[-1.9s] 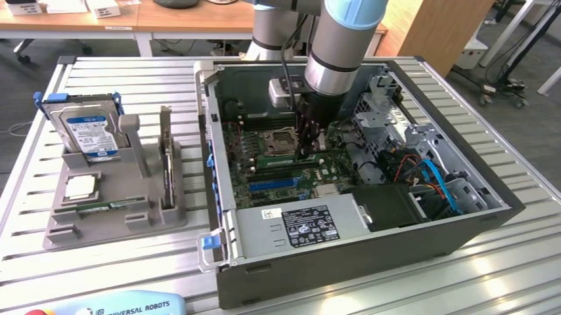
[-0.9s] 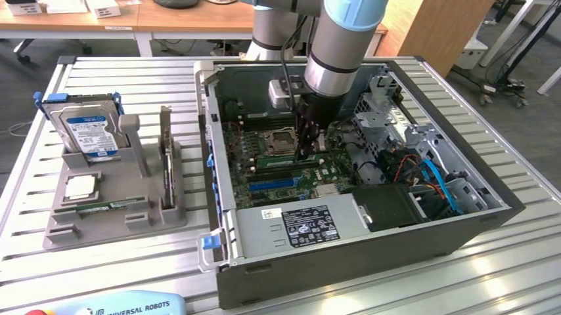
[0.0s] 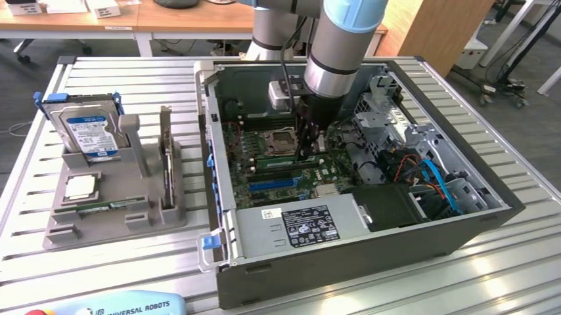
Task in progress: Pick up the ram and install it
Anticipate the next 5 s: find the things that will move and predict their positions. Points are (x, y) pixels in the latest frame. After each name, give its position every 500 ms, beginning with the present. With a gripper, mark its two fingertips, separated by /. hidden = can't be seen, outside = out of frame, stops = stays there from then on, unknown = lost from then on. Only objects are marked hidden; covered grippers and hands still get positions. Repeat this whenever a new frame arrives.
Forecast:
gripper: (300, 158)/(300, 159) (300, 158)/(300, 159) (300, 158)/(300, 159) (300, 157)/(301, 160) (300, 156)/(301, 160) (300, 154)/(302, 157) (301, 151)/(302, 154) (303, 146)/(304, 149) stops

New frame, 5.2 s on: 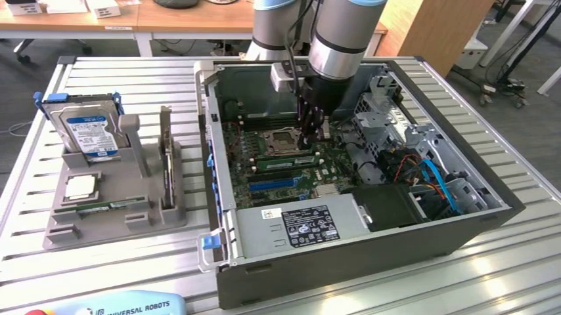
gripper: (303, 147)/(303, 147) (303, 147)/(303, 147) (305, 147)/(305, 147) (307, 147)/(307, 147) (310, 147)/(310, 147) (313, 146)/(313, 147) (316, 146)/(316, 146) (318, 146)/(318, 146) stops

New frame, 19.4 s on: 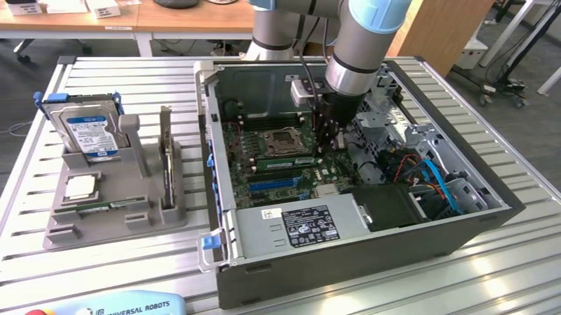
gripper: (317, 155)/(317, 155) (317, 155)/(317, 155) (317, 155)/(317, 155) (318, 152)/(318, 153) (319, 150)/(319, 150) (320, 149)/(320, 149) (320, 149)/(320, 149) (317, 149)/(317, 149) (312, 149)/(312, 149) (306, 150)/(306, 150) (302, 150)/(302, 150)

